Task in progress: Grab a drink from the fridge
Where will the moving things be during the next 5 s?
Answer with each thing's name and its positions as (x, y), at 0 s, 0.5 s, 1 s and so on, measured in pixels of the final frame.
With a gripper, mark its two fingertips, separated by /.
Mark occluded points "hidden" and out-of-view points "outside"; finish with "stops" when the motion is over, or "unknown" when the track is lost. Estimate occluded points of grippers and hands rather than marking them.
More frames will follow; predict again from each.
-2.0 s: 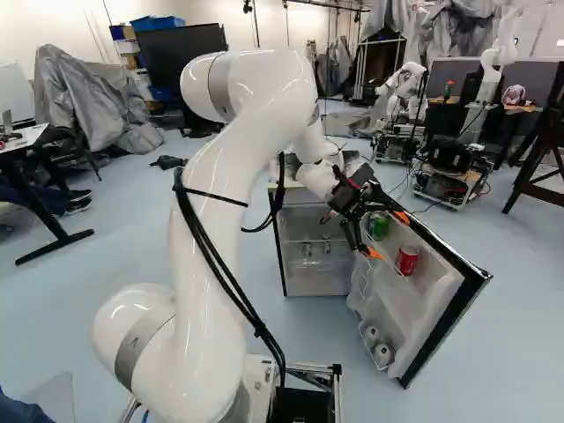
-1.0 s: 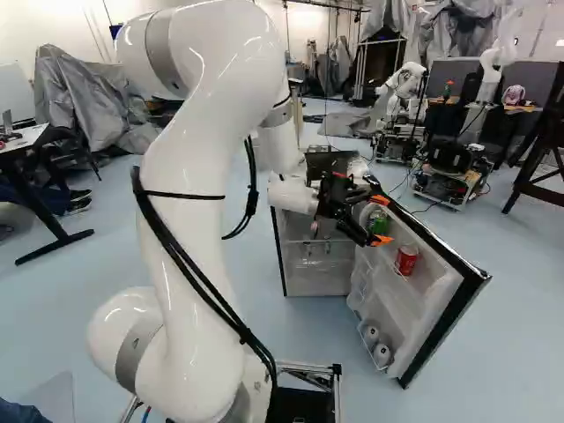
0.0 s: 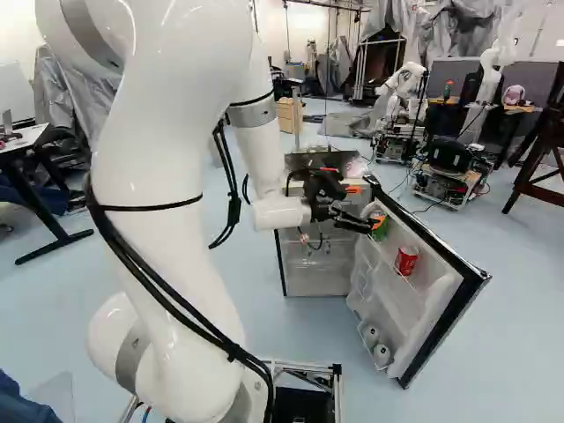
black gripper with orange fingertips: (384, 219)/(360, 189) (375, 211)/(340, 188) (363, 206)/(319, 189) (355, 211)/(309, 195) (350, 218)/(304, 202) (348, 227)/(303, 211) (349, 236)/(306, 219) (351, 243)/(315, 225) (362, 256)/(331, 233) (374, 270)/(348, 241) (380, 271)/(355, 240)

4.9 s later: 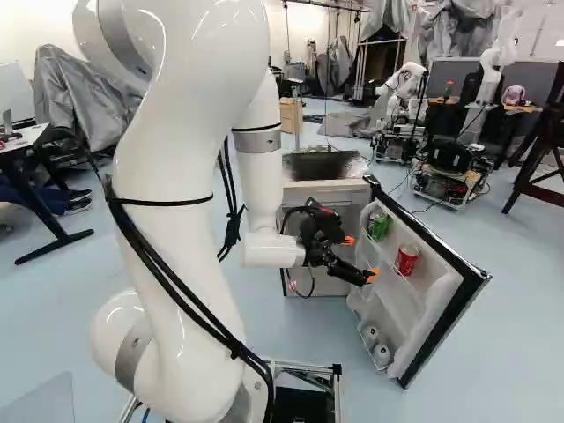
black gripper with orange fingertips: (379, 271)/(354, 241) (385, 271)/(360, 238) (392, 270)/(369, 237) (393, 274)/(371, 240) (393, 278)/(371, 243) (385, 282)/(360, 247) (384, 281)/(360, 245) (385, 276)/(360, 241) (389, 274)/(364, 238) (393, 270)/(368, 235) (397, 268)/(372, 233)

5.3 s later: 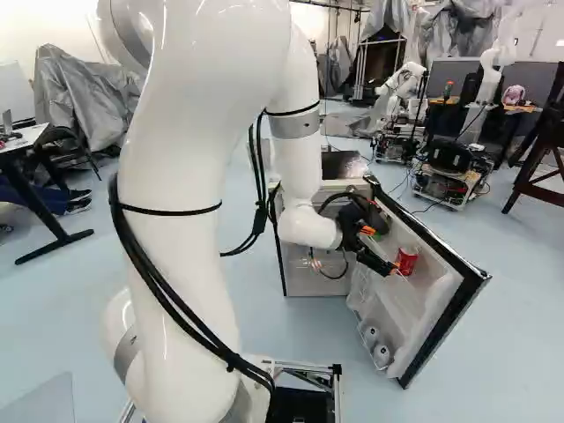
black gripper with orange fingertips: (399, 268)/(375, 233) (406, 272)/(381, 235) (412, 272)/(386, 236) (415, 272)/(389, 237) (417, 271)/(388, 238) (419, 271)/(389, 238) (422, 270)/(393, 239) (425, 270)/(399, 240) (423, 264)/(406, 244) (421, 261)/(407, 246) (420, 259)/(405, 244)

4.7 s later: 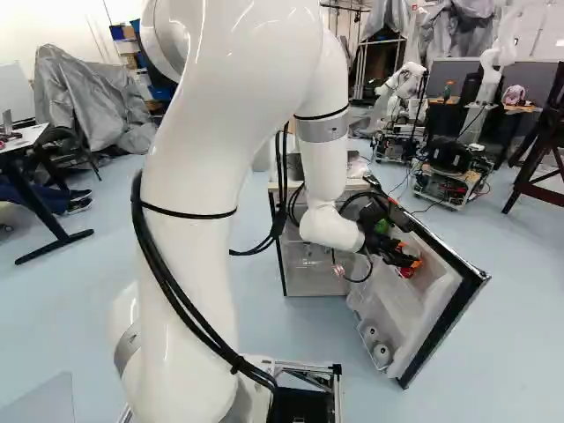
red soda can: (408, 262) (406, 260) (403, 255) (400, 251) (393, 242) (384, 234) (372, 228) (356, 222) (341, 219) (326, 215) (314, 211)
black gripper with orange fingertips: (421, 261)/(406, 246) (419, 258)/(404, 242) (416, 253)/(399, 238) (413, 247)/(395, 233) (404, 238)/(386, 224) (395, 229)/(377, 216) (382, 222)/(364, 212) (367, 217)/(348, 209) (352, 213)/(333, 207) (338, 209)/(318, 204) (325, 204)/(305, 201)

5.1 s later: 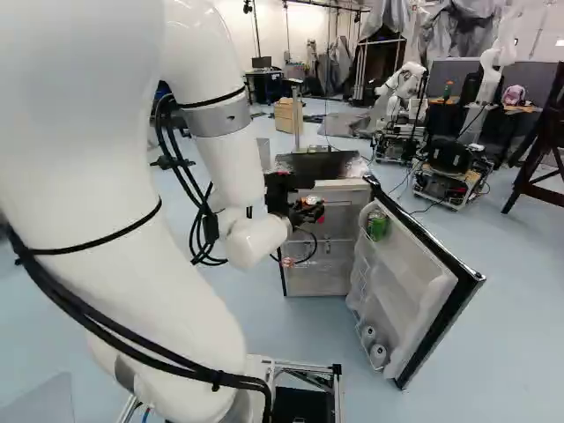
red soda can: (313, 210) (309, 209) (305, 208) (302, 209) (300, 209) (300, 200) (300, 188) (300, 175) (301, 167) stops
black gripper with orange fingertips: (323, 203)/(303, 200) (319, 202)/(299, 199) (316, 201)/(295, 199) (312, 201)/(292, 199) (310, 199)/(289, 198) (309, 189)/(289, 188) (308, 177)/(289, 176) (309, 165)/(290, 164) (311, 157)/(291, 156) stops

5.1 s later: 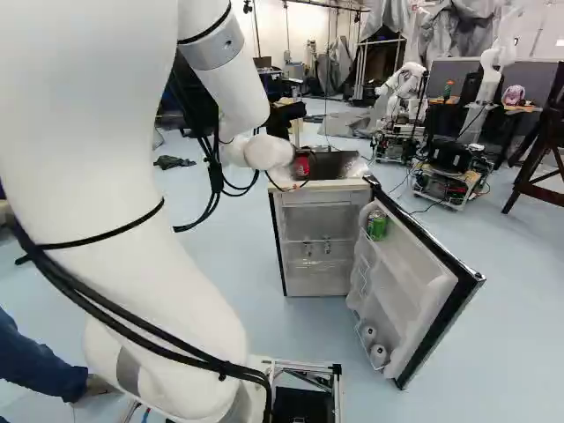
black gripper with orange fingertips: (310, 153)/(292, 152) (310, 155)/(291, 154) (309, 156)/(290, 156) (308, 158)/(290, 157) (308, 160)/(289, 159) (318, 160)/(280, 158) (327, 165)/(284, 160) (335, 170)/(291, 164) (345, 175)/(300, 166) (363, 175)/(315, 164) (375, 182)/(327, 168)

